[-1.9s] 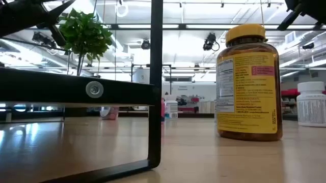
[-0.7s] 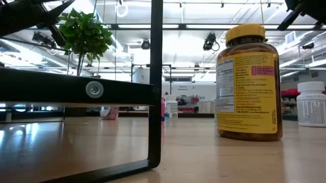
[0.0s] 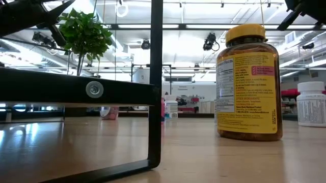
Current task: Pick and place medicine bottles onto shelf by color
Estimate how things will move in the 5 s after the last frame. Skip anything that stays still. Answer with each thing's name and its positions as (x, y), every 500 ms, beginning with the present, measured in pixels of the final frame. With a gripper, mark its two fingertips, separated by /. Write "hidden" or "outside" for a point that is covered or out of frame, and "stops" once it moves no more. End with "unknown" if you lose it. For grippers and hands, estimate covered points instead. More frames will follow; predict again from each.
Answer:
robot's left gripper: outside outside outside outside (131, 0)/outside (117, 25)/(122, 20) (115, 43)/(120, 41) (116, 44)/(123, 41) (113, 45)/(121, 41) (118, 63)/(121, 61) (121, 69)/(116, 67)

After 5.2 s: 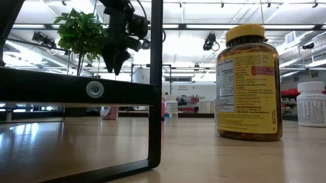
black metal shelf: (79, 90) (79, 90) (79, 90) (79, 90) (81, 90) (86, 90) (89, 90) stops
robot's left gripper: (116, 76)/(109, 74) (118, 79)/(109, 76) (115, 79)/(104, 76) (106, 76)/(99, 73) (101, 87)/(86, 85) (105, 87)/(90, 86) (102, 72)/(95, 72) (98, 70)/(109, 67) (108, 67)/(121, 61) (99, 72)/(112, 69) (100, 83)/(114, 81)
robot's right gripper: outside outside outside outside outside outside outside outside/(206, 18) stops

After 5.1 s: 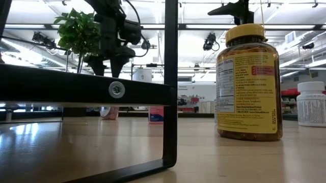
pink medicine bottle: (156, 107) (156, 107) (156, 107) (152, 106) (146, 105) (139, 103) (116, 70) (80, 41) (22, 31) hidden hidden
robot's left gripper: (101, 85)/(115, 83) (125, 66)/(140, 55) (143, 86)/(159, 79) (150, 99)/(166, 94) (153, 102)/(165, 99) (145, 103)/(152, 101) (118, 68)/(124, 63) (88, 39)/(85, 32) (34, 33)/(16, 21) outside outside
robot's right gripper: outside/(207, 16) (211, 8)/(217, 29) outside/(224, 23) outside/(226, 22) outside/(226, 21) outside/(225, 20) outside/(224, 21) outside/(222, 23) outside/(222, 24) outside/(219, 22) outside/(218, 19)

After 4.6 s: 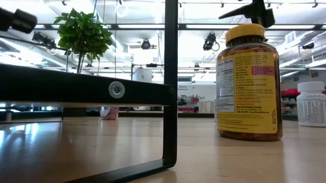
white and blue melatonin bottle: (226, 106) (226, 106) (226, 106) (226, 106) (226, 106) (226, 106) (226, 106) (222, 106) (221, 106) (218, 106) (206, 106)
robot's left gripper: outside outside outside (57, 8)/(35, 0) (130, 9)/(131, 0) outside outside outside outside stops
robot's right gripper: outside/(218, 19) outside/(218, 18) outside/(218, 18) outside/(218, 17) (212, 5)/(219, 27) (235, 55)/(244, 67) (213, 82)/(230, 90) (208, 79)/(228, 87) (211, 80)/(231, 87) (213, 90)/(228, 95) (199, 85)/(204, 88)

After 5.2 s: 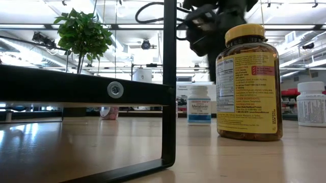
white and blue melatonin bottle: (199, 106) (199, 106) (199, 106) (199, 106) (199, 106) (196, 102) (168, 58) (148, 25) hidden hidden hidden
robot's right gripper: (214, 81)/(217, 84) (201, 69)/(206, 75) (195, 74)/(209, 82) (190, 82)/(205, 89) (191, 97)/(207, 102) (194, 97)/(202, 99) (164, 52)/(170, 60) (141, 1)/(147, 14) outside outside outside

